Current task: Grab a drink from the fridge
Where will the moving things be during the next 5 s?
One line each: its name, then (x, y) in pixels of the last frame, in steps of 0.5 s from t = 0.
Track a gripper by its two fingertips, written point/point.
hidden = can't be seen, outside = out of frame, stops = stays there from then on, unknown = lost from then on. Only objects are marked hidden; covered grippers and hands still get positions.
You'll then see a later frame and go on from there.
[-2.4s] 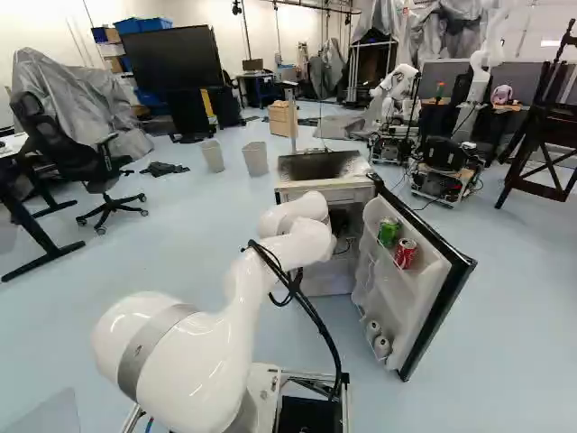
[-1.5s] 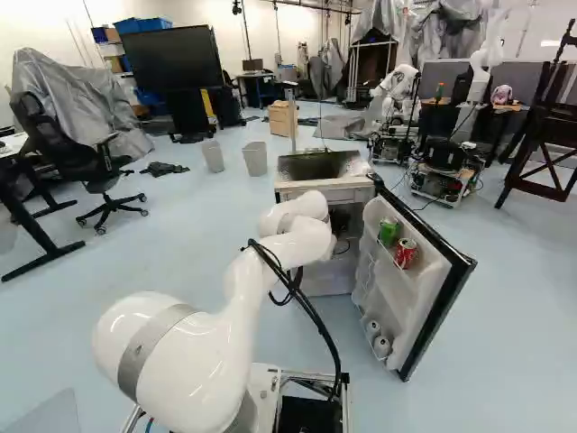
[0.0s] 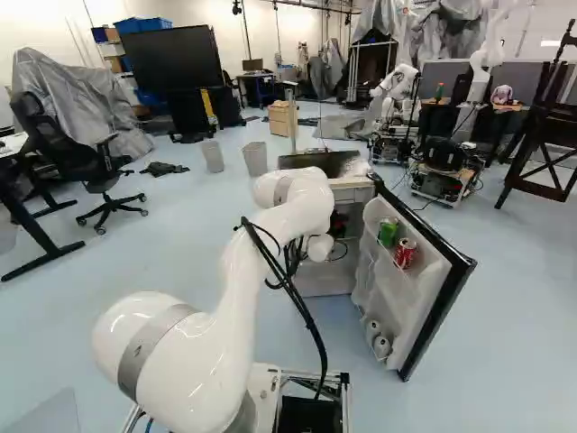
red soda can: (336, 226) (335, 226) (334, 227) (333, 228) (331, 229) (328, 231) (324, 232) (319, 230) (315, 227) (315, 220) (315, 213)
gripper: (329, 226)/(343, 226) (328, 226)/(343, 227) (327, 227)/(342, 228) (325, 228)/(341, 229) (323, 229)/(339, 230) (320, 231)/(336, 232) (316, 232)/(332, 233) (311, 231)/(328, 232) (307, 228)/(325, 229) (306, 221)/(324, 222) (306, 215)/(324, 216)

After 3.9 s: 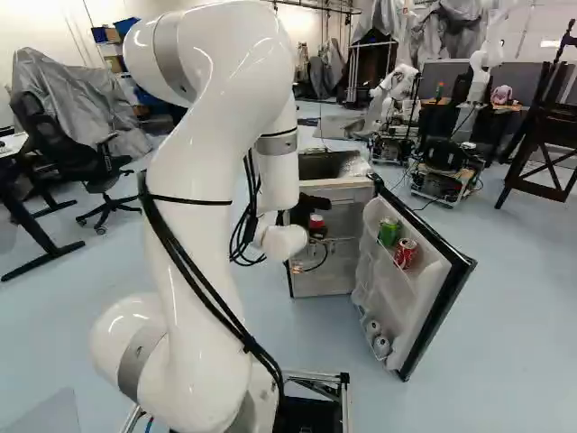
red soda can: (316, 228) (315, 221) (315, 214) (314, 210) (313, 205) (313, 202) (312, 198) (312, 192) (313, 184) (313, 177) (312, 173)
gripper: (307, 229)/(325, 230) (307, 223)/(325, 223) (306, 216)/(324, 217) (305, 212)/(324, 213) (304, 207)/(323, 208) (304, 203)/(323, 204) (303, 198)/(322, 199) (303, 191)/(322, 192) (304, 183)/(322, 184) (304, 176)/(322, 177) (303, 171)/(321, 172)

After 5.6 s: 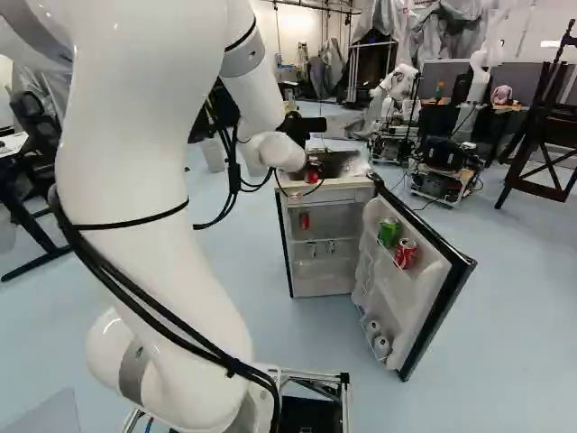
gripper: (303, 167)/(320, 168) (303, 164)/(319, 165) (302, 161)/(318, 162) (302, 163)/(318, 164) (299, 164)/(321, 165) (296, 164)/(325, 165) (292, 165)/(332, 167) (305, 166)/(345, 170) (318, 168)/(358, 173) (333, 169)/(373, 177) (348, 171)/(388, 180)

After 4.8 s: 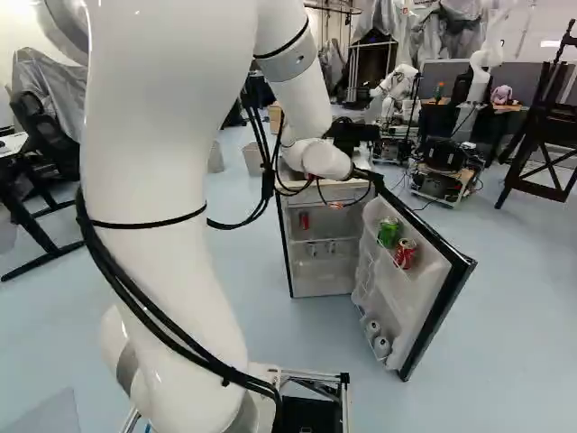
gripper: (342, 170)/(381, 179) (358, 172)/(398, 182) (375, 175)/(415, 187) (389, 181)/(429, 195) (402, 186)/(443, 204) (416, 192)/(457, 212) (426, 203)/(470, 225) (428, 213)/(475, 237) stops

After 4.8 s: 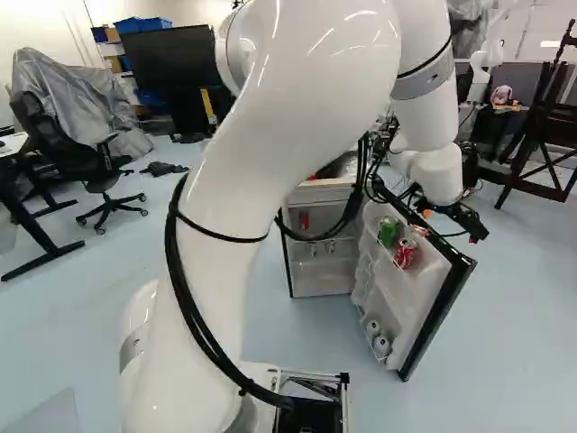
gripper: (426, 216)/(472, 242) (427, 209)/(475, 234) (428, 202)/(477, 226) (428, 197)/(475, 221) (429, 201)/(476, 225) (435, 207)/(481, 231) (433, 214)/(478, 239) (428, 219)/(471, 246) (426, 221)/(469, 248) (424, 223)/(467, 250) (420, 226)/(463, 254)

